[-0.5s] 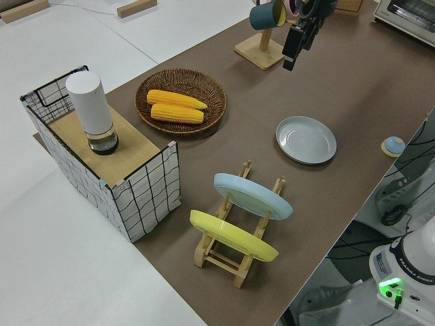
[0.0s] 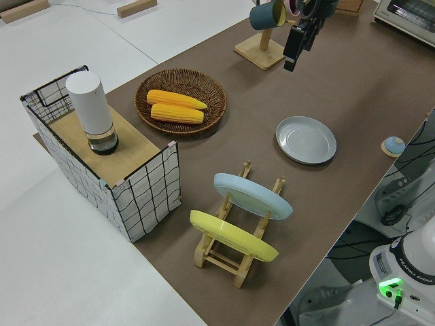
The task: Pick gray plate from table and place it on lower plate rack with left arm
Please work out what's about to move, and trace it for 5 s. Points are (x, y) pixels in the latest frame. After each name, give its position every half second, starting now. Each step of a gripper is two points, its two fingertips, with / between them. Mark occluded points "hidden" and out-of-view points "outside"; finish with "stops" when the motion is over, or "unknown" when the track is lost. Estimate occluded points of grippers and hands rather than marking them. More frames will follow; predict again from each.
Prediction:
gray plate: (306, 140) (306, 140) (306, 140) (306, 140) (306, 140) (305, 140) (303, 137) (294, 123) (286, 126) (281, 138) (279, 147)
robot's left gripper: (304, 51)/(289, 69) (304, 52)/(289, 71) (298, 75)/(283, 93) (292, 114)/(278, 132) (292, 138)/(280, 156) (292, 149)/(283, 164) (289, 157)/(288, 158) (284, 140)/(284, 140) (279, 129)/(278, 130) (276, 133)/(276, 134) (281, 135)/(281, 135)

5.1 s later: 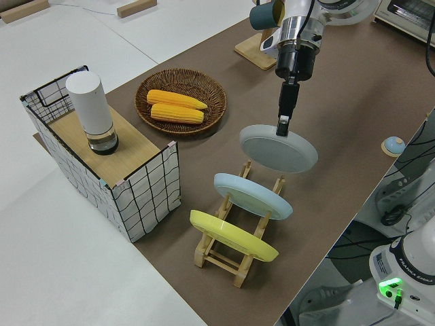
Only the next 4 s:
gray plate: (279, 149) (275, 154) (272, 159) (271, 163) (268, 166) stops
robot's left gripper: (281, 136)/(281, 136) (277, 144)/(277, 144) (276, 144)/(276, 144) (276, 148)/(276, 148) (276, 148)/(279, 143) (292, 111)/(295, 113) (299, 54)/(302, 62) (308, 30)/(300, 43) (315, 25)/(297, 40)

